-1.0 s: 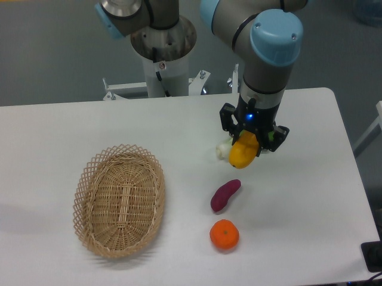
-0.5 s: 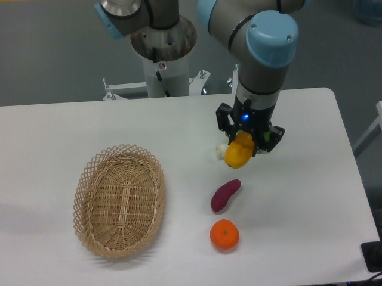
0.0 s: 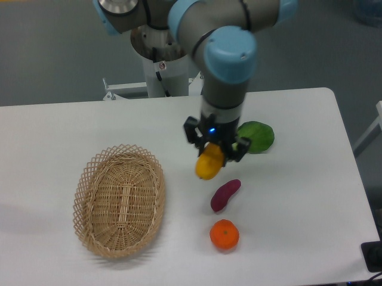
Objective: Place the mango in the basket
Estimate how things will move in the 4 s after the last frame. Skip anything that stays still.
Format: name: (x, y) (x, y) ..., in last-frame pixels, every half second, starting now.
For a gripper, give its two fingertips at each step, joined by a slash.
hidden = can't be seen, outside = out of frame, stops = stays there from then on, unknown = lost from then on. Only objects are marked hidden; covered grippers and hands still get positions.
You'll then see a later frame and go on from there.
yellow mango: (214, 156) (161, 183) (131, 192) (120, 196) (118, 204) stops
gripper: (225, 161)/(205, 153) (170, 189)/(152, 183) (139, 201)/(121, 194) (127, 205)/(110, 197) (132, 208)/(103, 194) (175, 203)/(141, 193) (241, 188)/(204, 178) (280, 170)/(243, 156) (289, 163)/(253, 146)

